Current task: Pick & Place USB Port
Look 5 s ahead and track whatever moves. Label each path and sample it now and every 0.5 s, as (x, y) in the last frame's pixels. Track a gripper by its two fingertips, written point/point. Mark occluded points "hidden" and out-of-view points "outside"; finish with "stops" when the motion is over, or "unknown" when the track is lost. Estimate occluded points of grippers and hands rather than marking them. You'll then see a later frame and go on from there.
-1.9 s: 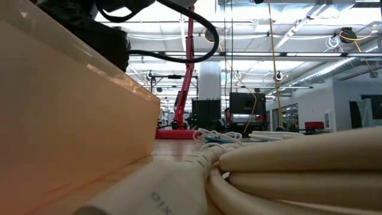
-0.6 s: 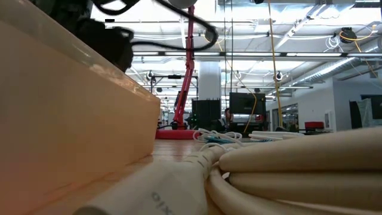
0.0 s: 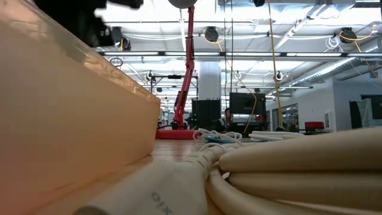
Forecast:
coiled white cable: hidden hidden hidden hidden hidden hidden hidden hidden (284, 71) (224, 8) (209, 6)
left gripper: (51, 57)/(81, 63) (138, 12)/(143, 15) (126, 30)/(130, 29) (117, 39)/(120, 38) (112, 41)/(115, 40) (112, 41)/(115, 40) (111, 41)/(114, 40) (112, 41)/(115, 40) (119, 41)/(123, 40) (130, 41)/(133, 39) outside
right gripper: outside (234, 17)/(231, 21) (250, 66)/(250, 72) (277, 100)/(266, 98) (305, 118)/(293, 115) (339, 134)/(325, 130) (357, 147)/(345, 143) (343, 140)/(334, 137) (292, 73)/(288, 76) (232, 7)/(235, 16) (218, 11)/(220, 21)

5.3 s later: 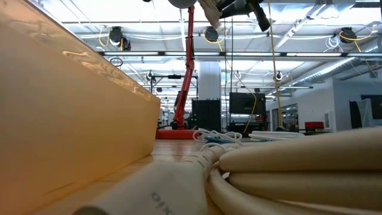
coiled white cable: (208, 5) (195, 14) (197, 11) (199, 10) (203, 27) (197, 26) (182, 19) hidden hidden hidden hidden
left gripper: outside outside outside outside (193, 0)/(188, 10) (195, 2)/(184, 19) (195, 2)/(178, 17) outside outside outside outside
right gripper: (215, 8)/(217, 18) (206, 24)/(208, 33) (207, 17)/(208, 27) (208, 14)/(209, 23) (217, 38)/(221, 45) (211, 33)/(216, 40) (197, 15)/(206, 24) outside outside outside outside

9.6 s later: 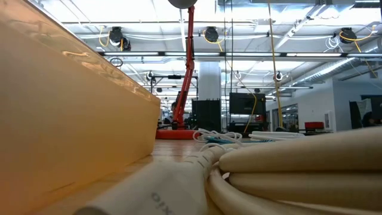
teal braided cable: (236, 142) (236, 142) (236, 142) (236, 142) (236, 142) (236, 142) (236, 142) (236, 142) (236, 142) (223, 144) (214, 51)
left gripper: outside outside outside outside outside (90, 16)/(94, 13) (93, 17)/(97, 15) (96, 17)/(100, 14) (98, 15)/(101, 12) (103, 3)/(106, 1) (115, 1)/(118, 0)
right gripper: outside outside outside outside (247, 48)/(252, 54) (235, 80)/(241, 84) (231, 88)/(238, 95) (233, 107)/(241, 113) (238, 143)/(245, 141) (235, 146)/(241, 145) (206, 49)/(213, 52)

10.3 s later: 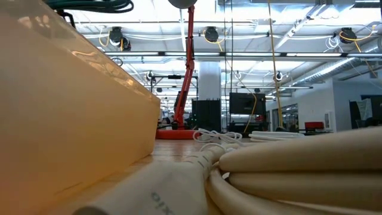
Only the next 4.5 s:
left gripper: (78, 2)/(85, 7) (39, 75)/(48, 78) (44, 106)/(54, 107) (39, 122)/(63, 122) (33, 60)/(66, 67) (113, 13)/(115, 31) (127, 7)/(124, 26) (135, 3)/(133, 10) outside outside
right gripper: outside outside outside outside outside (246, 36)/(252, 49) (333, 62)/(322, 48) outside outside outside

